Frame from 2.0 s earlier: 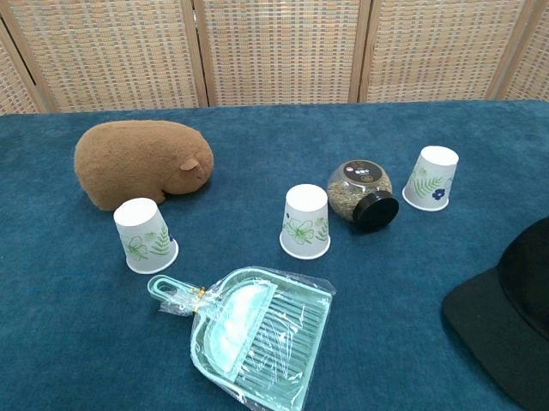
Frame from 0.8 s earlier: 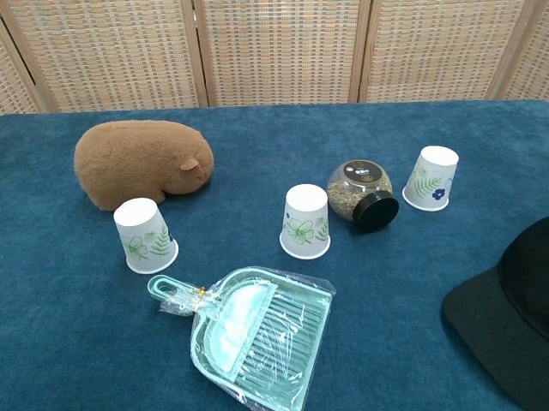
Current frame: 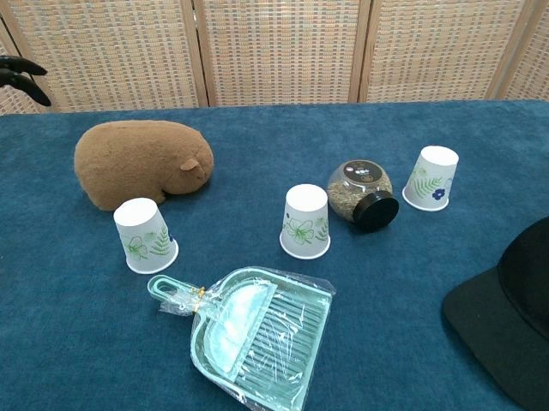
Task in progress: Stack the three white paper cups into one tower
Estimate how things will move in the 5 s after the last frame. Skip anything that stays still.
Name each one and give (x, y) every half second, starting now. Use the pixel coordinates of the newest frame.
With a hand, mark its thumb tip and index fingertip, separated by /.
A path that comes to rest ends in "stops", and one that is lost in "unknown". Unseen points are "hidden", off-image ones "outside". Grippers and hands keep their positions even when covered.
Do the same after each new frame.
white paper cup with green leaf print: (146, 236) (146, 236) (146, 236) (146, 236) (155, 210) (202, 169) (264, 155) (296, 161) (302, 165) (304, 179) (306, 219)
left robot hand: (0, 167)/(50, 105) (70, 216)/(134, 152) (104, 234)/(158, 183) (123, 241)/(162, 204) (136, 214)/(166, 184) (184, 174)/(210, 141) (248, 159)/(273, 124) (282, 165)/(309, 129) (291, 171)/(319, 132) (290, 177)/(323, 133) (250, 174)/(298, 104)

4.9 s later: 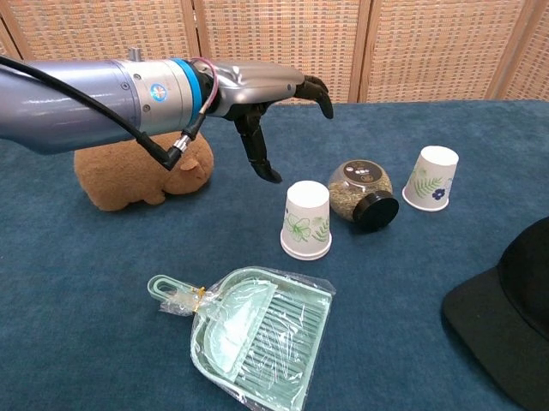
white paper cup with blue flower print: (431, 179) (431, 179) (431, 179) (431, 179) (431, 179) (431, 179) (427, 171) (415, 131) (378, 125) (337, 157) (319, 167)
left robot hand: (281, 181)/(331, 118) (126, 148)/(166, 50) outside outside outside outside outside outside outside outside outside
right robot hand: outside outside outside (469, 123)/(437, 63) (449, 147)/(420, 98) (435, 174)/(412, 136) (436, 175)/(422, 144) (427, 138)/(412, 100) (393, 134)/(374, 89) (352, 167)/(332, 121) (332, 177)/(313, 133)

